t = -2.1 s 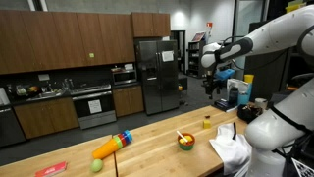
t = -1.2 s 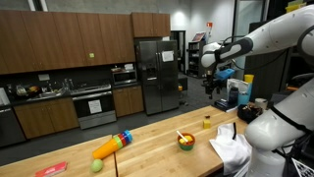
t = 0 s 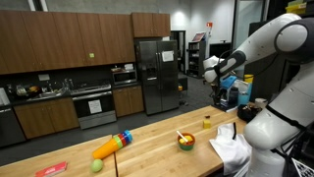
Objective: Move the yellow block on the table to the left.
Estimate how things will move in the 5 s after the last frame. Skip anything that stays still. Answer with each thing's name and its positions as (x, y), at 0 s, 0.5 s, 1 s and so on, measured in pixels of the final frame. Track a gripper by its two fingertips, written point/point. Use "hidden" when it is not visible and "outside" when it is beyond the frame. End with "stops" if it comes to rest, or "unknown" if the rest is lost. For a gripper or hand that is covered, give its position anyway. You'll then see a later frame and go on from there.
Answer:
gripper: (225, 100)/(220, 107) (227, 105)/(220, 110) (227, 105)/(220, 110) (227, 105)/(220, 110) (227, 105)/(220, 110) (223, 103)/(216, 108) (214, 103)/(207, 108) (209, 109)/(203, 113) (209, 112)/(205, 116) (208, 112)/(207, 117) (207, 112)/(207, 117)

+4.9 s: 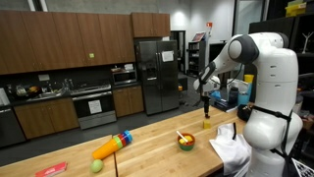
gripper: (207, 112)/(207, 117) (208, 113)/(208, 118) (207, 115)/(207, 121) (203, 116)/(203, 122) (202, 116)/(202, 121) (203, 113)/(202, 118) (206, 112)/(204, 118) (208, 114)/(206, 120) (206, 117)/(205, 122) stops

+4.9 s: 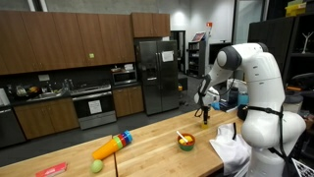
yellow block: (205, 125) (205, 124) (205, 124) (203, 122) (198, 118) (196, 116) (196, 116) (194, 117) (189, 118) (185, 119) (181, 122)
gripper: (206, 118)/(206, 124) (205, 120)/(205, 126) (206, 122)/(206, 125) (203, 119)/(203, 122) (199, 118)/(199, 121) (197, 115)/(195, 117) (197, 115)/(195, 118) (196, 116)/(194, 118) (189, 119)/(185, 120) (186, 119)/(182, 120) (185, 120)/(181, 121)

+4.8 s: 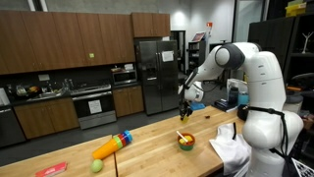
yellow block: (184, 119) (176, 125) (172, 128) (174, 127) (176, 126) (173, 129) (169, 132) (167, 132) stops
gripper: (186, 119)/(182, 120) (179, 124)/(175, 125) (171, 127)/(167, 129) (177, 124)/(173, 126) (179, 124)/(175, 126) (176, 126)/(171, 128) (170, 132)/(165, 133) (169, 131)/(165, 133) stops

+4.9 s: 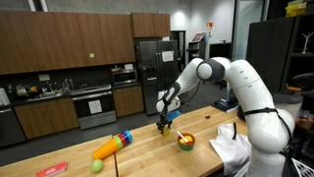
gripper: (169, 129)/(162, 133) (169, 128)/(162, 133) (165, 127)/(160, 134) (164, 125)/(160, 134) (157, 129)/(155, 137) (157, 134)/(155, 140) (160, 135)/(157, 140) (161, 135)/(159, 140) (159, 136)/(161, 141) (158, 136)/(161, 141) (158, 136)/(159, 139)

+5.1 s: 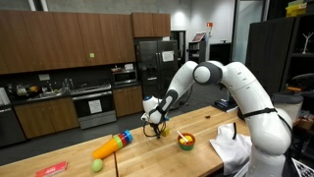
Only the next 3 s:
gripper: (158, 136)/(159, 138) (159, 134)/(159, 134) (163, 134)/(163, 134) (171, 132)/(171, 132) (167, 131)/(167, 131) (168, 125)/(168, 125) (181, 121)/(180, 122)

